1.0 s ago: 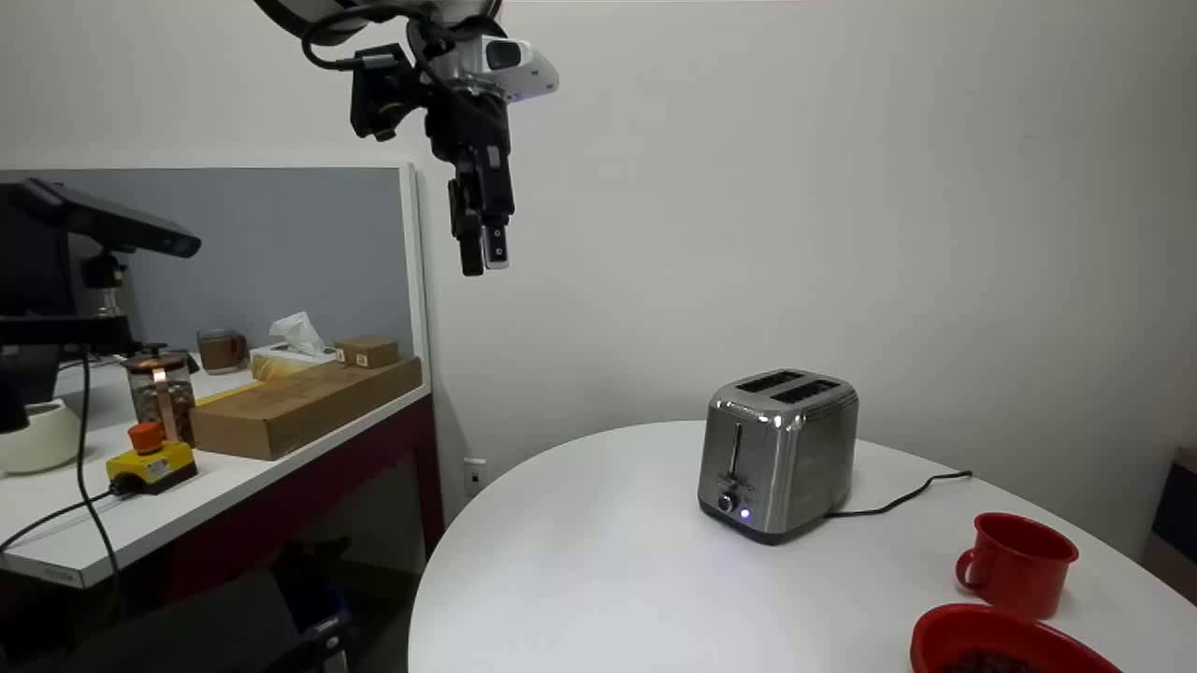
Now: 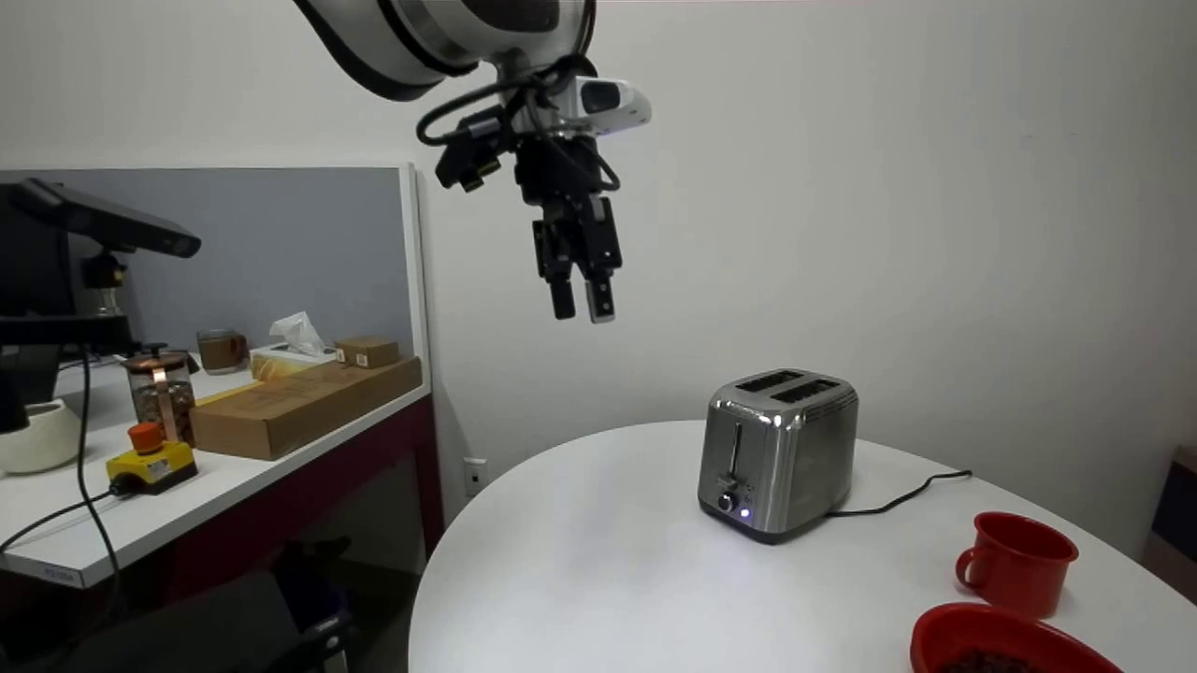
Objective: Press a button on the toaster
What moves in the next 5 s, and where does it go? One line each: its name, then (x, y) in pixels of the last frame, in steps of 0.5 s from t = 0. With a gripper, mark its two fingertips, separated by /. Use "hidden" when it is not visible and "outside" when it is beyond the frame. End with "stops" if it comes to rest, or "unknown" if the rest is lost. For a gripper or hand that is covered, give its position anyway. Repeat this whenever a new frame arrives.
toaster lever: (729, 479) (729, 479) (729, 479) hidden hidden hidden hidden hidden hidden hidden (729, 437)
gripper: (607, 323)/(572, 320) (682, 423)/(628, 412) (730, 477)/(666, 467) (758, 505)/(695, 496) (766, 509)/(708, 496) (781, 537)/(726, 520) (793, 553)/(738, 537) (797, 547)/(742, 529) (797, 534)/(740, 516) (773, 568)/(718, 544) (657, 601)/(611, 563)

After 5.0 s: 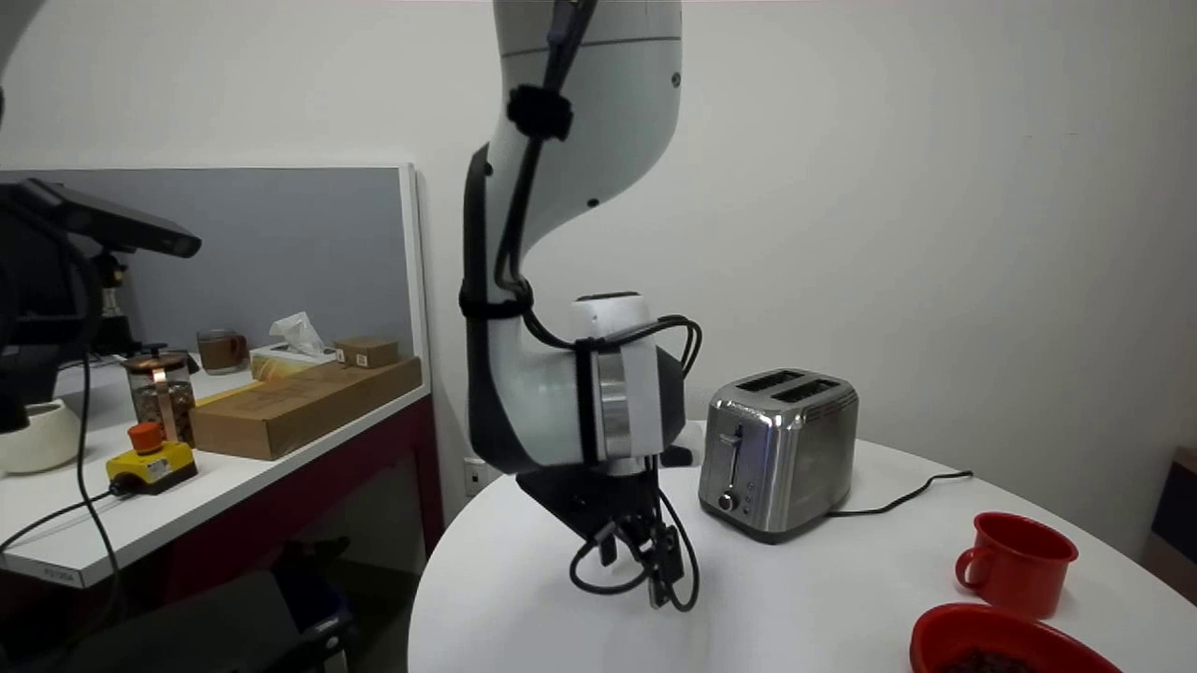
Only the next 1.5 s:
gripper: (657, 601)/(611, 563) (623, 516)/(579, 480) (625, 430)/(578, 409) (631, 396)/(583, 379)

